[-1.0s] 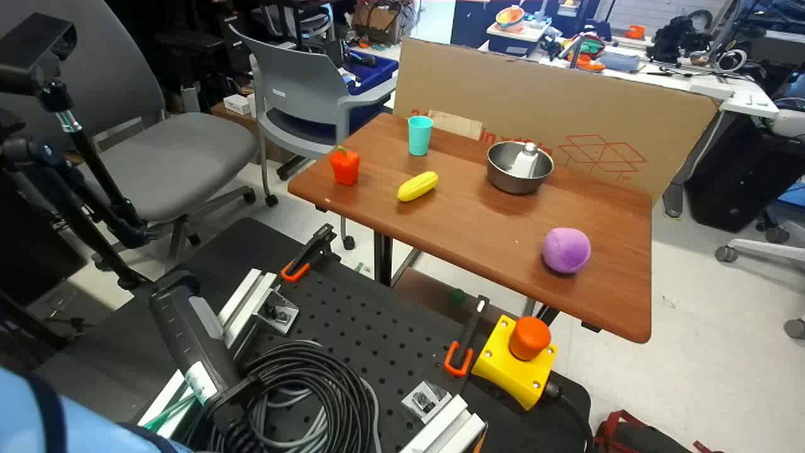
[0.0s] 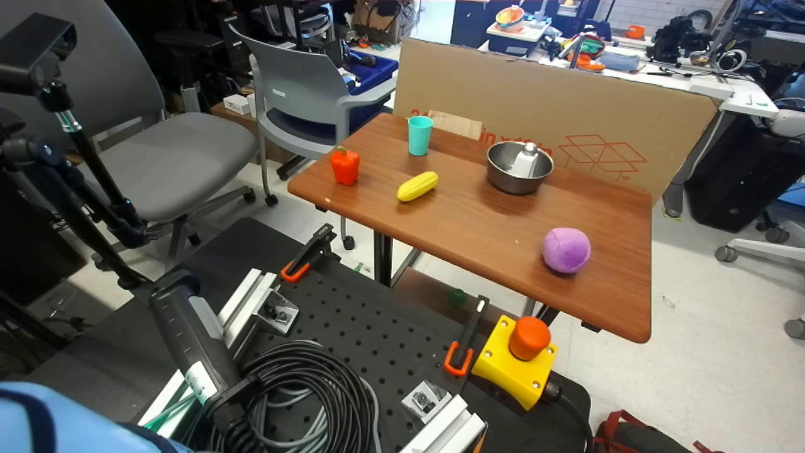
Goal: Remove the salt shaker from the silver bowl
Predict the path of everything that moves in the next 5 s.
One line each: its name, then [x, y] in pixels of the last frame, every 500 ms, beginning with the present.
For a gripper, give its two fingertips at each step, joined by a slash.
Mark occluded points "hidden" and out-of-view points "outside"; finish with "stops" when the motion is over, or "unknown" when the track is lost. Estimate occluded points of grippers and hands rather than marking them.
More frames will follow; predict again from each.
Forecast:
white salt shaker with silver cap: [523, 164] [523, 164] [523, 164] [523, 164] [523, 164] [523, 164] [523, 162] [521, 146] [512, 118] [480, 157] [467, 195]
gripper: [389, 16]/outside [463, 64]/[421, 43] [518, 91]/[477, 73] [541, 125]/[501, 108] [546, 150]/[508, 132] [554, 160]/[516, 143] [536, 167]/[513, 157] [530, 141]/[516, 136] [522, 109]/[505, 103] [482, 156]/[467, 147] [471, 194]/[458, 185]

